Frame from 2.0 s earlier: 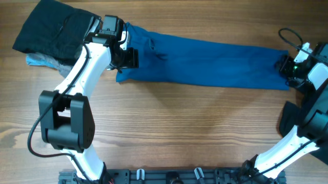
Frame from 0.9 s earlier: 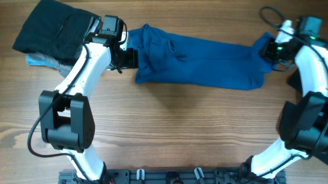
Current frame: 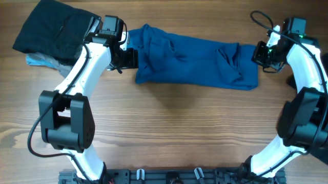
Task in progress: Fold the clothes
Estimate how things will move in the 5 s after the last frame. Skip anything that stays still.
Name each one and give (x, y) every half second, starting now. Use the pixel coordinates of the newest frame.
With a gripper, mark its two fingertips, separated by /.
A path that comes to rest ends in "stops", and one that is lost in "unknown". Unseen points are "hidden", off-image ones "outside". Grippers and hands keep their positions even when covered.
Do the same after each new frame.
blue shirt: (193, 61) (191, 61) (190, 61) (190, 61) (195, 63) (197, 63) (198, 65) (194, 68) (187, 63) (193, 62) (205, 68)
robot's left gripper: (120, 64)/(137, 63) (120, 64)/(137, 64) (120, 65)/(137, 64) (119, 65)/(141, 63) (127, 65)/(148, 63) (134, 57)/(151, 54) (155, 55)/(164, 54) (145, 57)/(145, 57) (158, 48)/(159, 48) (168, 39)/(169, 39) (205, 52)/(213, 53)
robot's right gripper: (252, 60)/(252, 60) (202, 73)/(203, 73) (227, 63)/(227, 63) (228, 64)/(228, 64) (244, 83)/(244, 83) (249, 85)/(249, 85) (249, 85)/(249, 85) (253, 88)/(253, 88) (257, 81)/(258, 81) (243, 72)/(243, 72) (242, 72)/(243, 72)

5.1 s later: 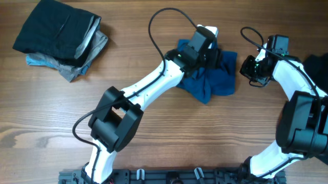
blue shirt: (207, 70) (203, 70) (203, 70) (216, 67) (216, 69) (216, 69) (218, 69) stops
robot's left gripper: (207, 51)/(222, 54) (174, 36)/(189, 40) (155, 41)/(172, 45) (154, 42)/(172, 45) (153, 42)/(172, 46) (154, 39)/(174, 43) (153, 41)/(173, 45) (153, 41)/(173, 45) (143, 39)/(164, 42) (147, 40)/(168, 43) (183, 57)/(197, 59)
robot's right gripper: (241, 71)/(244, 73) (222, 71)/(234, 76) (219, 67)/(219, 67) (239, 68)/(245, 71) (235, 75)/(235, 75) (227, 50)/(235, 51) (228, 64)/(228, 64) (262, 69)/(269, 74) (231, 75)/(243, 82) (224, 88)/(234, 93) (231, 81)/(231, 81)

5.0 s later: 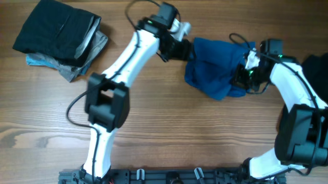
blue shirt: (219, 67) (223, 68) (223, 68) (223, 68) (223, 68) (223, 67) (223, 66) (222, 66) (223, 66) (223, 66) (230, 67)
robot's left gripper: (183, 57)/(197, 59) (200, 83)/(211, 88) (200, 83)/(210, 88) (200, 82)/(211, 88) (200, 82)/(210, 87) (199, 82)/(210, 88) (192, 81)/(204, 87) (174, 52)/(190, 56) (174, 49)/(194, 53) (189, 68)/(205, 66) (215, 70)/(229, 64)
robot's right gripper: (231, 81)/(231, 81) (242, 75)/(255, 80) (226, 82)/(242, 96) (224, 72)/(235, 90) (226, 84)/(227, 84) (236, 70)/(236, 70) (238, 69)/(240, 70) (238, 74)/(239, 74) (232, 79)/(243, 88) (245, 73)/(245, 73) (237, 82)/(237, 82)

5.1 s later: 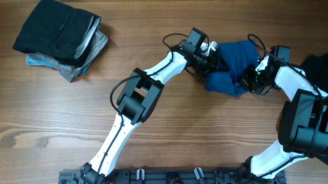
blue shirt: (232, 67) (157, 52) (82, 37) (51, 31) stops
robot's left gripper: (221, 74)/(229, 70) (177, 44)/(178, 43) (52, 20)/(59, 8) (15, 39)/(29, 20) (37, 59)/(72, 56) (28, 79)/(69, 75) (28, 79)/(69, 76) (28, 79)/(69, 76) (28, 79)/(69, 76) (28, 74)/(70, 72) (41, 76)/(75, 72)
robot's right gripper: (237, 82)/(237, 82) (249, 77)/(249, 78) (249, 76)/(249, 76) (244, 73)/(245, 73) (226, 85)/(249, 78) (232, 79)/(247, 93) (230, 90)/(260, 77) (212, 106)/(238, 91) stops

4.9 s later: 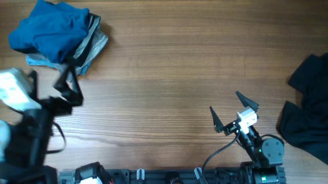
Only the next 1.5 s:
robot's left gripper: (32, 69)/(68, 63) (63, 94)/(93, 93) (82, 98)/(106, 97) (82, 98)/(106, 97)

